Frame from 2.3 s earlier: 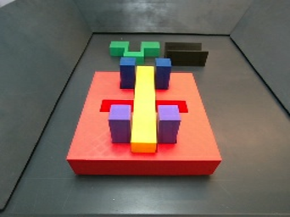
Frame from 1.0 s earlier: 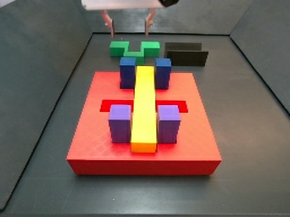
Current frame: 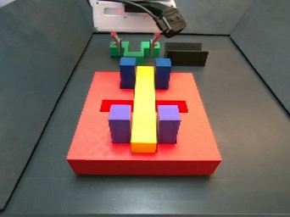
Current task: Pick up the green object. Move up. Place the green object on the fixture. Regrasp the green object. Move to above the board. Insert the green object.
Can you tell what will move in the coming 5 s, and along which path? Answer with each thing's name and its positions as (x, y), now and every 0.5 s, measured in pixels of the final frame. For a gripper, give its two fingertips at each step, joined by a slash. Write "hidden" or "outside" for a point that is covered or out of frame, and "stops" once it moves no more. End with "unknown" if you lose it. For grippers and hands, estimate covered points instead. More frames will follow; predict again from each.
green arch-shaped block: (135, 52) (135, 52) (135, 52) (135, 52) (135, 52) (135, 52) (135, 52) (136, 52) (136, 51) (136, 48) (135, 40)
gripper: (150, 54)/(121, 53) (151, 54)/(123, 53) (150, 55)/(123, 54) (147, 53)/(120, 52) (147, 57)/(120, 55) (147, 59)/(121, 57) (140, 59)/(128, 58) (141, 59)/(130, 58) (141, 58)/(129, 58) (142, 56)/(130, 55) (140, 44)/(127, 43)

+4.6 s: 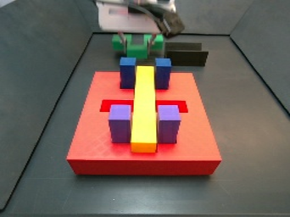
green arch-shaped block: (137, 45) (134, 38) (145, 27) (157, 21) (170, 18) (180, 22) (184, 27) (186, 31) (189, 35) (187, 39) (186, 39)
gripper: (142, 52)/(130, 52) (140, 44)/(127, 44) (150, 32)/(137, 32) (163, 19)/(149, 19) (178, 16)/(164, 17) (194, 16)/(179, 17) (193, 23)/(179, 24) (196, 25)/(182, 26) (201, 24)/(187, 24) (196, 32)/(183, 32) (194, 32)/(180, 32)

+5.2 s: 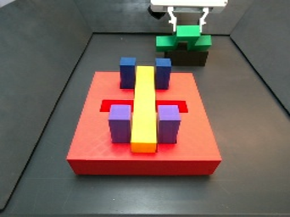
green arch-shaped block: (185, 39) (193, 40) (187, 45) stops
gripper: (194, 33)/(180, 33) (203, 34)/(189, 35) (196, 42)/(183, 42) (202, 43)/(173, 43) (203, 33)/(174, 32) (206, 44)/(177, 44) (201, 49)/(174, 47) (200, 44)/(172, 40) (208, 39)/(180, 36) (208, 32)/(180, 27) (209, 26)/(180, 21)

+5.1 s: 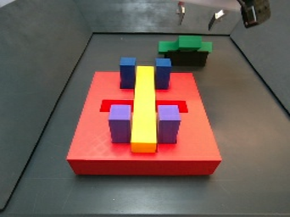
gripper: (209, 28)/(180, 23) (216, 32)/(187, 31) (215, 25)/(184, 28) (213, 23)/(181, 30) (212, 29)/(180, 32) (210, 34)/(178, 35) (209, 40)/(178, 39) (207, 42)/(176, 42) (206, 47)/(176, 48) (203, 46)/(174, 48) (202, 44)/(173, 46)

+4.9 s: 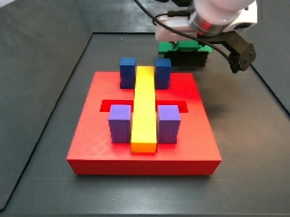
green arch-shaped block: (186, 45) (186, 45) (185, 45) (184, 45) (183, 46) (183, 40) (188, 10) hidden hidden hidden hidden
gripper: (202, 44)/(174, 46) (200, 47)/(172, 48) (194, 48)/(176, 49) (191, 48)/(179, 49) (193, 46)/(181, 47) (190, 48)/(178, 48) (198, 9)/(183, 9) outside outside outside outside

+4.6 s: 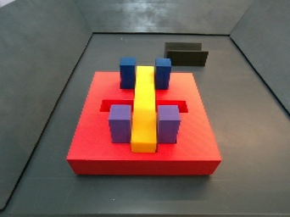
green arch-shaped block: hidden hidden (137, 2) (145, 33) (149, 53) (148, 66) (150, 70) (151, 65) (150, 56) (150, 59) (148, 66)
gripper: outside outside outside (152, 20)/(123, 21) (162, 33)/(136, 35) (159, 53)/(134, 56) (164, 54)/(139, 57) (162, 55)/(137, 58) (161, 40)/(134, 45) (160, 45)/(135, 49) (158, 54)/(134, 57)

